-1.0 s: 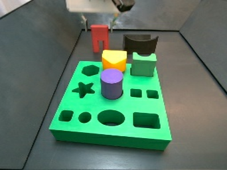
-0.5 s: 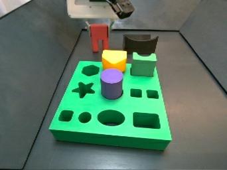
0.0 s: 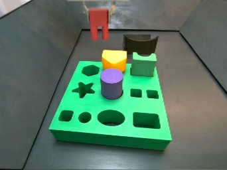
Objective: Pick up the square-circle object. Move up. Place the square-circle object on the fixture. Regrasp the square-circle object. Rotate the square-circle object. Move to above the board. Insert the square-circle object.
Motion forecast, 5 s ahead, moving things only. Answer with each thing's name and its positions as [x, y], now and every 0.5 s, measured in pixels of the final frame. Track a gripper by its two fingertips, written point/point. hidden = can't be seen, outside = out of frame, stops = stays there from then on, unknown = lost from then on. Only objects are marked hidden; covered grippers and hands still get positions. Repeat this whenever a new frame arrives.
red two-legged square-circle block: [99, 23] [98, 8] [98, 1] hidden hidden hidden [103, 0] [96, 6] [81, 34] [71, 64] [64, 86]
gripper: [106, 23]/[95, 23] [105, 5]/[94, 6] outside outside outside outside outside outside [95, 33]/[72, 31] [88, 67]/[66, 65] [76, 87]/[56, 86]

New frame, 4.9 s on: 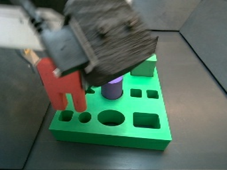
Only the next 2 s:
red two-legged square-circle block: [63, 84] [67, 93] [64, 97] [67, 97] [72, 96]
gripper: [77, 86]/[57, 84] [80, 93]/[60, 91] [79, 98]/[60, 96] [76, 102]/[57, 99] [92, 97]/[76, 94]

